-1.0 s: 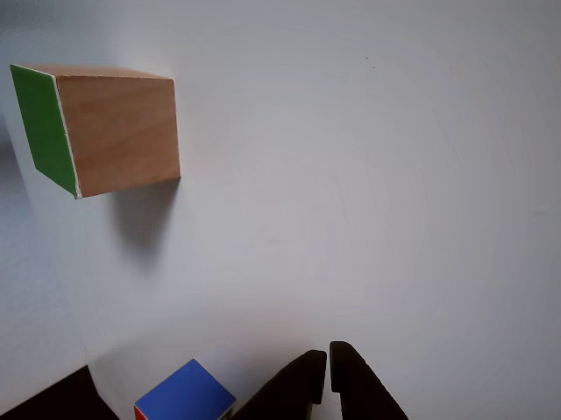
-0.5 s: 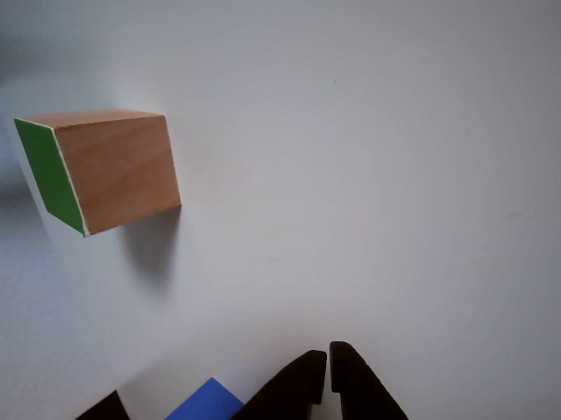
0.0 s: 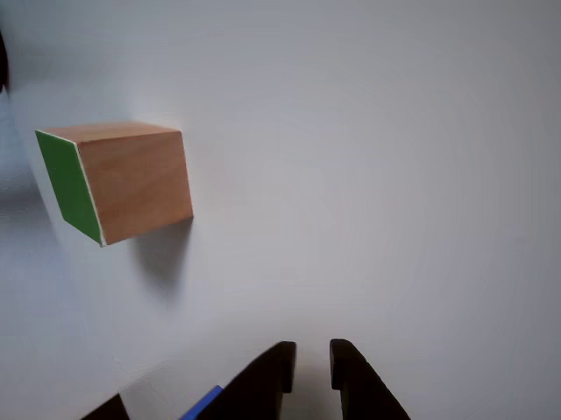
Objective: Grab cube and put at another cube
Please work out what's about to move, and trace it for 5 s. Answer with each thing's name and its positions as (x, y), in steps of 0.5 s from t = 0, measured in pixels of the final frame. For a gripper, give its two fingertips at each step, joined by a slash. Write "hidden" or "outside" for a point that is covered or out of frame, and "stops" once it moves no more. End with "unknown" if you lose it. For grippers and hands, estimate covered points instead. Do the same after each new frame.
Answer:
wooden cube with green face: (119, 180) (212, 220) (247, 209) (241, 241) (216, 298) (216, 339) (223, 361) (233, 357) stops
black gripper: (291, 342)/(337, 339) (173, 338)/(338, 337) (111, 346)/(338, 336) (63, 358)/(338, 337) (62, 359)/(338, 337) (85, 358)/(339, 336) (116, 352)/(339, 336) (143, 345)/(339, 336) stops

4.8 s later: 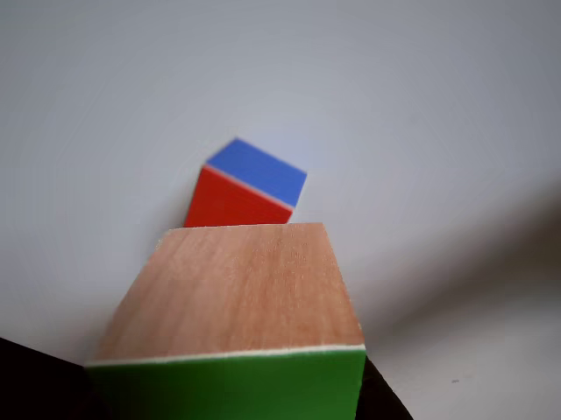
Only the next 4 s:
wooden cube with green face: (233, 357) (233, 357) (233, 356) (233, 356) (225, 343) (217, 225) (294, 278) hidden hidden
black gripper: (143, 345)/(339, 336) (143, 345)/(339, 336) (143, 345)/(339, 336) (142, 345)/(339, 336) (100, 351)/(339, 336) (64, 358)/(339, 336) (72, 358)/(338, 339) (264, 350)/(337, 341) (317, 350)/(336, 342)

